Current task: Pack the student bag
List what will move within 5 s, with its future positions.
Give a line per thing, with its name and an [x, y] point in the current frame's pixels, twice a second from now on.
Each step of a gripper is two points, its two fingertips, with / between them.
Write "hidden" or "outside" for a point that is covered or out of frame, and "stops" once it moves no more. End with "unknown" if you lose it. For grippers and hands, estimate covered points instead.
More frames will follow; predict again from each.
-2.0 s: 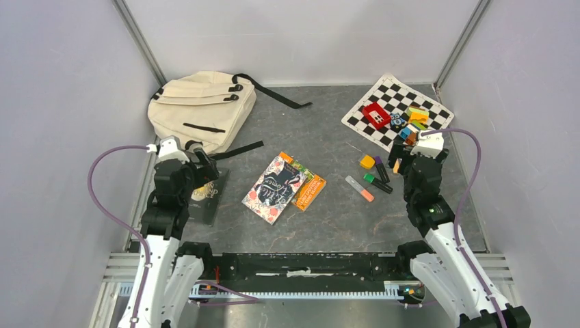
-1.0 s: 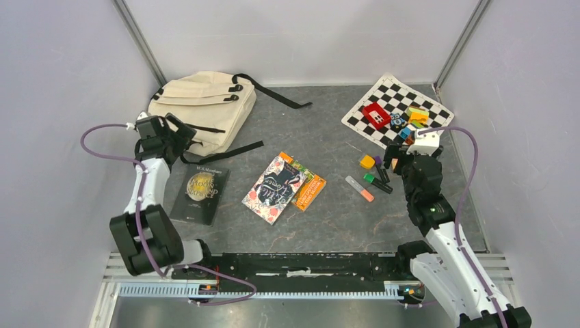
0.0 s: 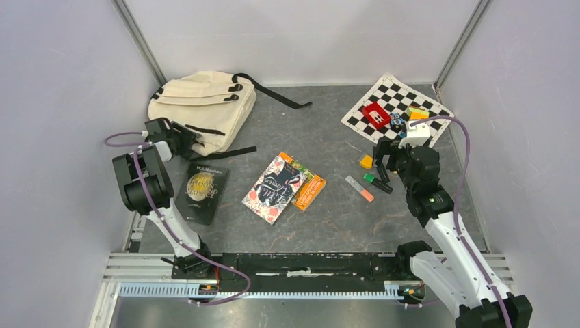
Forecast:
cream backpack: [202, 111] [201, 107] [220, 114] [228, 119] [230, 119] [230, 116] [230, 110] [251, 155] [267, 176] [275, 175] [277, 175]
robot's left gripper: [195, 148]/[201, 135] [195, 125]/[195, 125] [212, 102]/[212, 102] [219, 99]/[219, 99] [221, 98]/[221, 98] [220, 96]/[220, 96] [228, 71]/[228, 71] [245, 144]/[258, 141] [227, 181]/[248, 176] [218, 197]/[241, 188] [222, 204]/[238, 193]
robot's right gripper: [375, 146]/[403, 145] [372, 145]/[399, 142] [327, 146]/[349, 128] [251, 145]/[264, 118] [257, 128]/[271, 104] [253, 113]/[256, 108] [261, 102]/[261, 102] [289, 172]/[290, 171] [314, 180]/[314, 180] [324, 182]/[324, 182] [325, 181]/[325, 181]

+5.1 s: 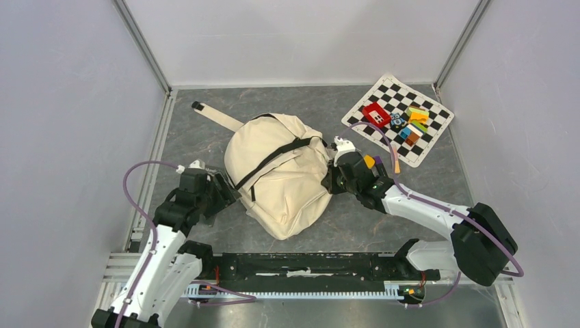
cream backpack: [277, 175] [277, 175] [271, 179] [264, 184] [263, 186] [268, 183] [274, 177] [278, 175] stops
robot's left gripper: [222, 206]/[239, 194] [226, 196]/[237, 188] [230, 183]/[230, 183] [255, 134]/[255, 134] [319, 99]/[319, 99] [290, 114]/[311, 115] [235, 177]/[257, 170] [218, 199]/[235, 183] [225, 193]/[237, 178] [229, 191]/[236, 181] [234, 185]/[234, 185]
robot's right gripper: [324, 181]/[325, 181] [323, 182]/[323, 182] [322, 183]/[323, 183] [306, 193]/[307, 193] [303, 193]/[303, 193] [313, 190]/[313, 190] [312, 173]/[330, 165] [303, 178]/[321, 165] [256, 203]/[268, 188] [250, 192]/[257, 184] [255, 189]/[255, 189]

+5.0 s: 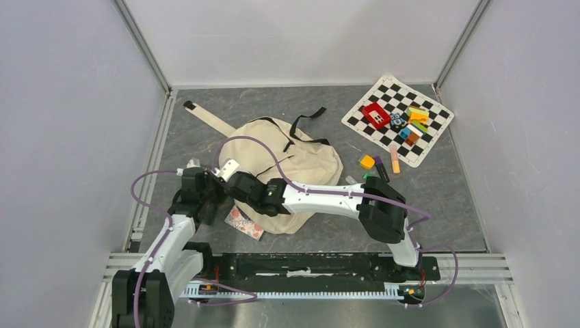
cream backpack: [279, 175] [279, 174] [275, 175] [275, 176] [279, 174] [291, 169] [292, 169] [292, 170] [292, 176] [290, 183] [288, 185]
robot's left gripper: [234, 185]/[234, 185] [234, 183]/[234, 183] [232, 185]/[232, 185] [232, 185]/[232, 185] [222, 190]/[231, 182] [240, 167]/[258, 164] [272, 162]/[289, 164] [283, 163]/[284, 163] [280, 166]/[280, 166] [266, 172]/[266, 172] [261, 179]/[261, 179]
robot's right gripper: [255, 188]/[255, 188] [260, 179]/[260, 179] [274, 172]/[274, 172] [278, 171]/[278, 171] [291, 160]/[291, 160] [301, 155]/[301, 155] [301, 157]/[301, 157] [302, 159]/[302, 159] [307, 150]/[307, 150] [315, 154]/[315, 154] [316, 163]/[316, 163]

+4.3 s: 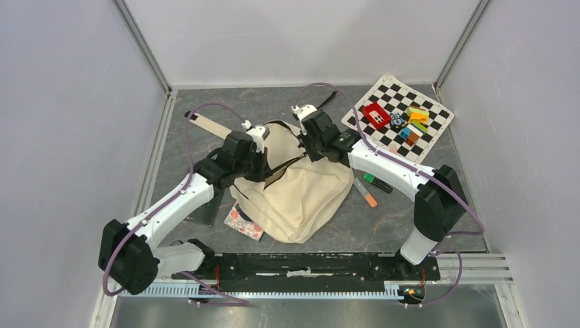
cream backpack: [291, 182] [289, 184] [287, 186] [285, 188] [284, 188] [284, 188] [284, 188] [284, 188] [275, 180] stops
robot's left gripper: [270, 172]/[270, 172] [261, 177]/[261, 177] [261, 178]/[266, 178] [265, 170]/[282, 174] [265, 169]/[285, 175] [263, 168]/[279, 173] [262, 171]/[279, 176] [264, 173]/[275, 177] [266, 172]/[266, 172] [267, 179]/[267, 179] [261, 187]/[261, 187]
robot's right gripper: [313, 150]/[313, 150] [318, 162]/[318, 162] [315, 163]/[332, 155] [330, 184]/[354, 177] [330, 199]/[351, 196] [323, 202]/[343, 200] [320, 203]/[335, 202] [321, 202]/[332, 202] [322, 177]/[322, 177] [308, 144]/[316, 141] [287, 166]/[307, 152]

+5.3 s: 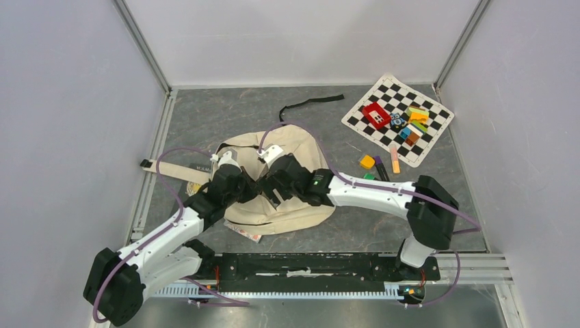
grey highlighter with orange cap: hidden hidden [365, 192] [365, 192] [365, 192] [365, 192] [365, 192] [364, 192] [361, 186] [349, 171] [295, 180]
robot's right gripper: [271, 192]/[290, 176] [269, 197]/[289, 180] [280, 188]/[293, 179] [294, 173]/[294, 173] [289, 178]/[307, 169] [333, 170]/[356, 161] [363, 192]/[380, 188] [362, 202]/[375, 198] [368, 200]/[372, 199] [349, 180]/[353, 179] [294, 193]/[297, 191]

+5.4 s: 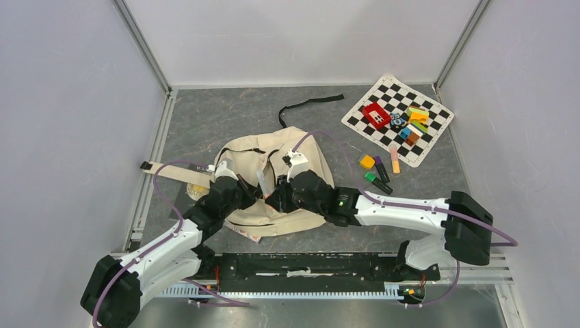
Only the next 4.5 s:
robot's right gripper: [268, 199]/[271, 197] [263, 195]/[267, 194] [278, 195]/[282, 194] [273, 194]/[290, 190] [272, 188]/[290, 179] [273, 179]/[294, 166] [282, 170]/[299, 160] [281, 166]/[297, 157] [316, 150]/[340, 140] [366, 177]/[386, 173]

